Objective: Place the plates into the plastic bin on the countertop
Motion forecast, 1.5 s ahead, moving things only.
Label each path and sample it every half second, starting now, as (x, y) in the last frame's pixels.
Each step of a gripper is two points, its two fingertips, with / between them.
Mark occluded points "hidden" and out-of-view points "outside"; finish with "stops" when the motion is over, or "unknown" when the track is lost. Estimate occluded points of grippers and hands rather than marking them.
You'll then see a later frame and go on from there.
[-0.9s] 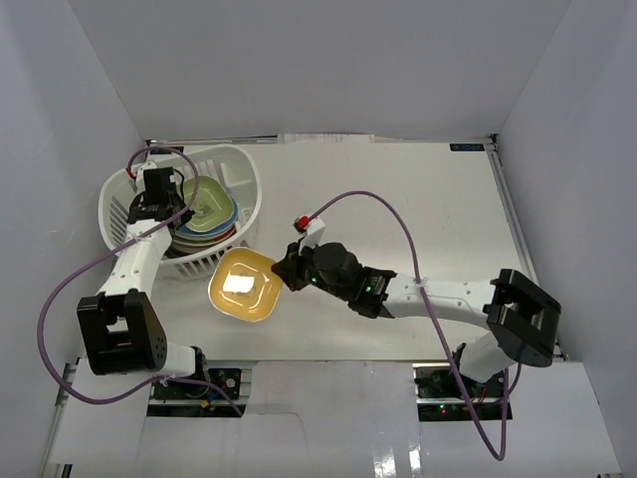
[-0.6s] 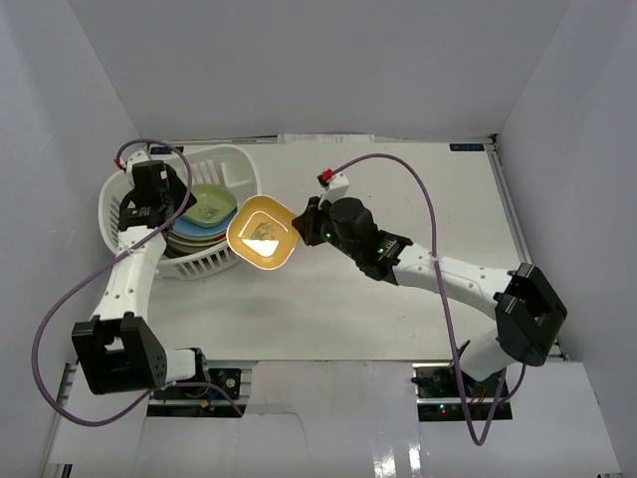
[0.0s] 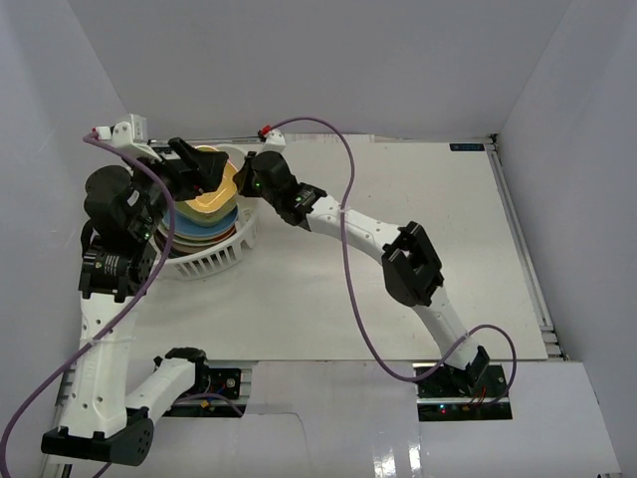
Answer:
yellow square plate: (210, 180) (206, 199) stops
robot's left gripper: (191, 158)/(224, 152) (203, 172)/(235, 168) (184, 163)/(219, 158) (217, 196)/(246, 201)
robot's right gripper: (236, 177)/(236, 177) (221, 191)/(229, 191) (236, 195)/(259, 191) (346, 232)/(373, 214)

